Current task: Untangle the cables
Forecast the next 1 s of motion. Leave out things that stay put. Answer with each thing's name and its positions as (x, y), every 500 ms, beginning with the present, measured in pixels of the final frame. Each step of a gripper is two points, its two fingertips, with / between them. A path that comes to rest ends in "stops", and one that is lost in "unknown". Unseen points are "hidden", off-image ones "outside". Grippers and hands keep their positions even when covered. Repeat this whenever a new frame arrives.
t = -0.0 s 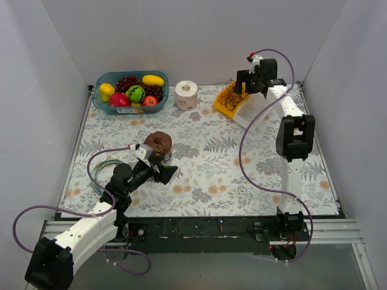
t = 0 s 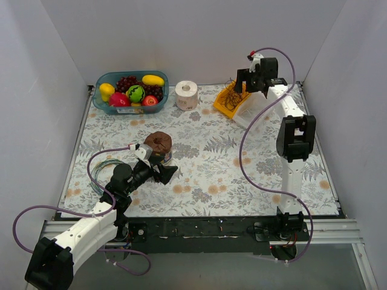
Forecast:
robot's left gripper: (164, 157)/(177, 166) (164, 157)/(177, 166) (146, 141)/(163, 145)
robot's right gripper: (235, 89)/(249, 87) (245, 89)/(263, 84) (252, 134)/(271, 128)

